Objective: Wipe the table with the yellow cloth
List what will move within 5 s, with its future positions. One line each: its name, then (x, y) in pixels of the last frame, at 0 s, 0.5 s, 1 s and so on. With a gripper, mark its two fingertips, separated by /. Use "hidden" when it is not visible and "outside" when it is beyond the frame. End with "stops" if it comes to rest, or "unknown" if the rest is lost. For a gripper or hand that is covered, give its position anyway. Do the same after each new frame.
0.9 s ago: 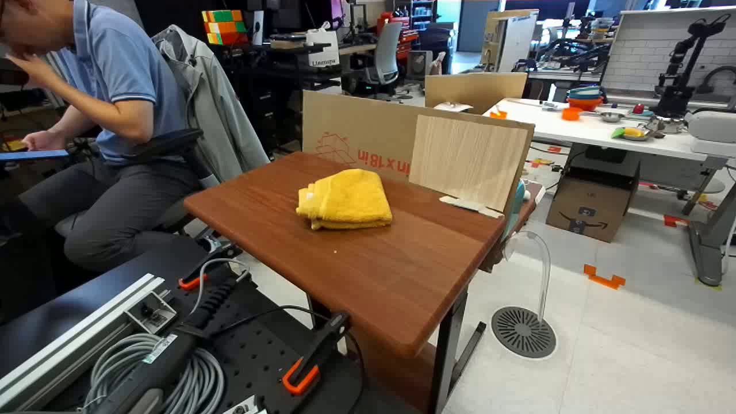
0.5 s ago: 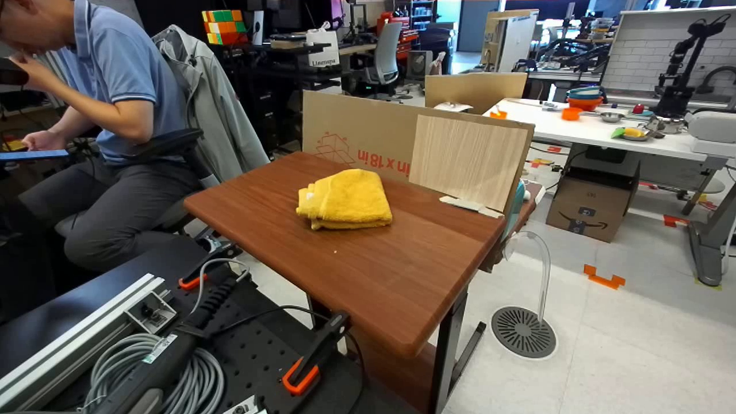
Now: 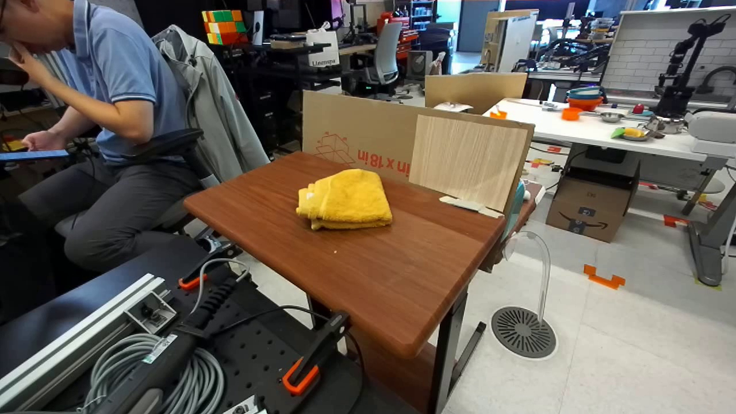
yellow cloth: (346, 200) (346, 200) (346, 200) (346, 200) (346, 200) (352, 203) (382, 216) (404, 229) (413, 243) (379, 246) (304, 231)
gripper: outside (352, 65)/(322, 61) (373, 125)/(358, 113) (363, 136)/(355, 114) (352, 196)/(351, 167) (339, 198)/(340, 171) (355, 227)/(361, 200) (409, 258)/(420, 228) (420, 278)/(429, 246) (376, 267)/(376, 240) (299, 248)/(293, 231)

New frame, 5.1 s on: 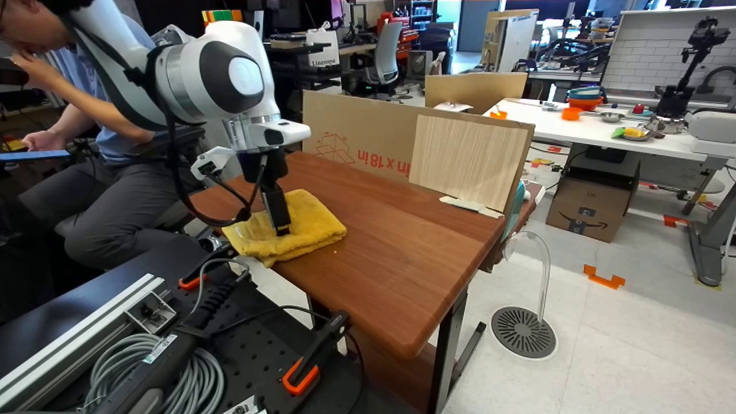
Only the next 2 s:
yellow cloth: (285, 227) (250, 205) (248, 201) stops
gripper: (287, 242)/(280, 227) (247, 214)/(243, 198) (282, 179)/(282, 162) (340, 198)/(345, 179) (345, 160)/(350, 140)

